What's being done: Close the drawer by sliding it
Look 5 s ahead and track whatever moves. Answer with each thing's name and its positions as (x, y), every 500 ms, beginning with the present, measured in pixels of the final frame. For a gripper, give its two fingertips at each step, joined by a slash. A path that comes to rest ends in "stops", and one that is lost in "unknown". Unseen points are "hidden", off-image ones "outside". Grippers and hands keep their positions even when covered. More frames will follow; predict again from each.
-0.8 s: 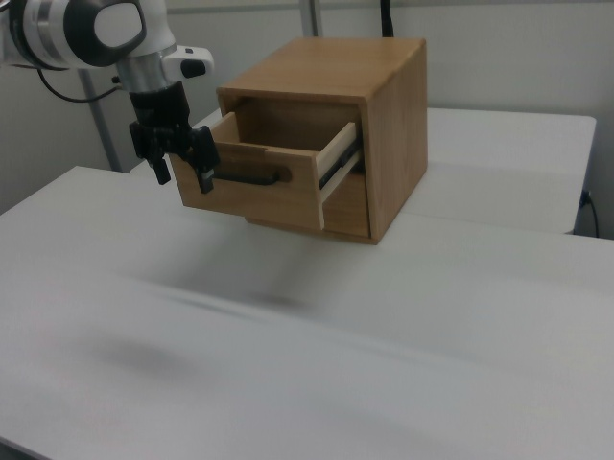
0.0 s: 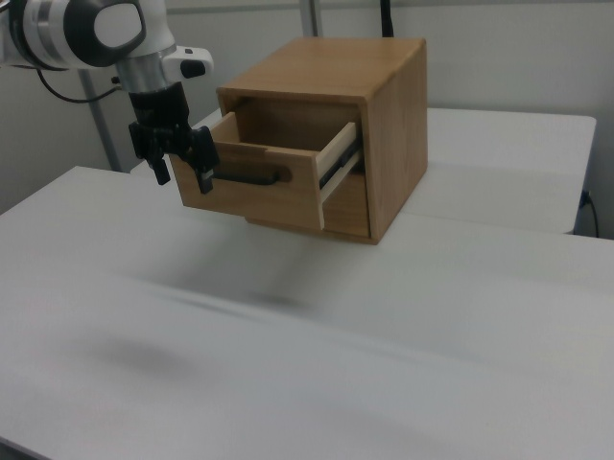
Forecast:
wooden drawer with black handle: (271, 165) (271, 165) (271, 165) (271, 165) (277, 159) (293, 144) (296, 139) (300, 135) (303, 130) stops
gripper: (207, 191)/(168, 184) (197, 197)/(182, 195) (202, 207)/(200, 207) (216, 206)/(215, 206) (239, 199)/(237, 199) (272, 166)/(270, 166) (294, 146)/(292, 146) (296, 143)/(295, 143) (288, 160)/(287, 160) (245, 192)/(244, 191) (200, 199)/(198, 199)

